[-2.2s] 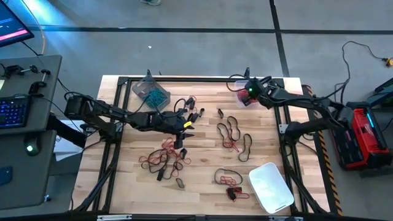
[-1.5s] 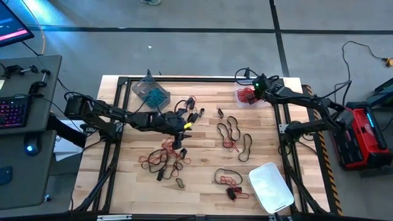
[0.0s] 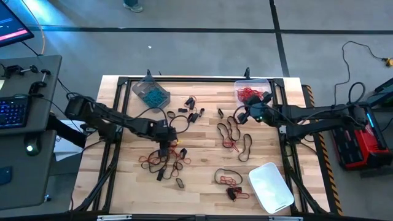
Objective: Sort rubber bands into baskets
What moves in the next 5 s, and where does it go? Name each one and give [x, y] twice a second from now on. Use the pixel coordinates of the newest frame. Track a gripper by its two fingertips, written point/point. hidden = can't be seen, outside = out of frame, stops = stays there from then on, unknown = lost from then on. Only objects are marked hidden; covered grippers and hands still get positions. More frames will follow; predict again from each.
thin red rubber band: [168, 144] [168, 144] [168, 144] [169, 144] [170, 144] [171, 144] [173, 143] [173, 142] [177, 139] [183, 136] [189, 133]
robot's left gripper: [171, 138]/[171, 143] [170, 141]/[170, 141] [171, 141]/[171, 141] [169, 140]/[170, 142] [170, 141]/[170, 143] [170, 141]/[170, 142] [171, 140]/[171, 142] [169, 141]/[169, 141] [173, 135]/[173, 135] [183, 130]/[183, 130] [189, 131]/[189, 131]
robot's right gripper: [242, 101]/[242, 101] [242, 101]/[242, 101] [242, 101]/[242, 101] [242, 101]/[242, 101] [243, 102]/[243, 102] [243, 102]/[243, 102] [243, 102]/[243, 102] [243, 102]/[243, 102] [238, 109]/[238, 109] [220, 125]/[221, 125] [205, 134]/[207, 127]

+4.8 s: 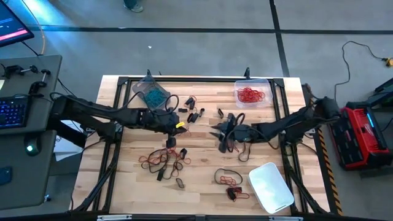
thin red rubber band: [186, 133] [195, 134] [198, 135] [200, 134] [206, 128] [228, 105] [243, 96] [247, 97] stops
robot's left gripper: [186, 130]/[186, 130] [194, 131]/[194, 131] [197, 133]/[197, 133] [197, 134]/[197, 134] [196, 128]/[196, 133] [196, 127]/[196, 132] [196, 127]/[196, 133] [196, 127]/[196, 133] [196, 126]/[196, 131] [195, 130]/[196, 135] [192, 131]/[193, 136]
robot's right gripper: [209, 132]/[211, 127] [200, 134]/[202, 126] [199, 139]/[199, 132] [199, 135]/[199, 135] [207, 125]/[207, 125] [230, 98]/[230, 98] [251, 82]/[251, 82] [260, 84]/[260, 84] [258, 85]/[258, 85] [255, 88]/[260, 86] [250, 85]/[250, 85]

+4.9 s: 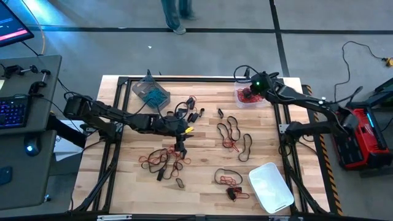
robot's left gripper: [193, 130]/[194, 135] [184, 141]/[183, 146] [171, 141]/[172, 146] [170, 141]/[171, 145] [169, 143]/[170, 147] [171, 142]/[171, 142] [169, 144]/[170, 148] [169, 144]/[170, 146] [171, 143]/[171, 143] [177, 136]/[177, 136] [175, 137]/[175, 138]
robot's right gripper: [252, 85]/[254, 84] [234, 94]/[234, 94] [226, 106]/[226, 106] [227, 107]/[227, 107] [226, 108]/[226, 108] [221, 117]/[221, 117] [214, 125]/[214, 125] [213, 125]/[213, 125] [213, 125]/[213, 125] [209, 128]/[210, 127] [208, 129]/[209, 125]

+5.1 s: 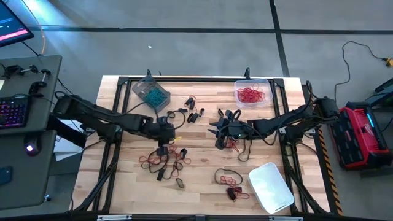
thin red rubber band: [171, 150] [171, 150] [171, 150] [171, 150] [171, 150] [171, 149] [179, 143] [187, 134] [192, 130] [191, 133] [189, 138]
thin red rubber band: [175, 154] [175, 154] [175, 154] [175, 154] [175, 154] [174, 153] [178, 146] [185, 138] [189, 134] [189, 137] [188, 141]
long black rubber band: [173, 170] [173, 170] [173, 170] [173, 170] [173, 170] [173, 170] [173, 164] [175, 157] [176, 153] stops
robot's left gripper: [173, 138]/[173, 139] [174, 140]/[174, 145] [172, 143]/[172, 148] [171, 143]/[171, 148] [170, 143]/[170, 148] [169, 145]/[169, 146] [177, 139]/[177, 139] [190, 128]/[190, 128] [193, 126]/[193, 126] [192, 128]/[192, 128] [189, 130]/[189, 134]

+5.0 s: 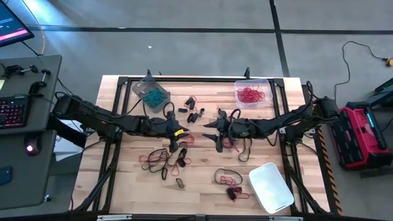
thin red rubber band: [189, 138] [189, 136] [189, 136] [189, 136] [189, 136] [193, 136] [196, 137] [198, 138] [197, 139] [196, 138] [210, 129]
robot's right gripper: [202, 134]/[204, 127] [204, 136]/[205, 129] [204, 136]/[205, 129] [204, 136]/[206, 129] [205, 137]/[206, 129] [205, 137]/[207, 130] [205, 136]/[207, 129] [206, 137]/[208, 130] [201, 139]/[203, 133] [201, 135]/[201, 134] [208, 127]/[208, 127]

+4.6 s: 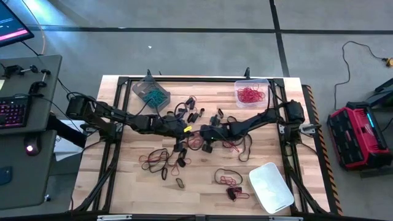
thin red rubber band: [196, 138] [214, 127] [228, 118] hidden hidden hidden hidden [249, 95] stops
robot's left gripper: [194, 135]/[194, 135] [194, 134]/[194, 134] [194, 134]/[194, 134] [194, 134]/[194, 134] [194, 134]/[194, 134] [191, 139]/[191, 139] [188, 140]/[188, 142] [189, 133]/[190, 136] [190, 133]/[190, 135] [194, 132]/[194, 132] [197, 134]/[197, 134]
robot's right gripper: [201, 134]/[201, 134] [211, 124]/[211, 124] [242, 97]/[242, 97] [251, 90]/[251, 90] [251, 92]/[252, 91] [249, 93]/[254, 90] [237, 103]/[237, 103] [230, 112]/[231, 111] [229, 115]/[230, 114] [214, 131]/[215, 130] [200, 139]/[202, 135]

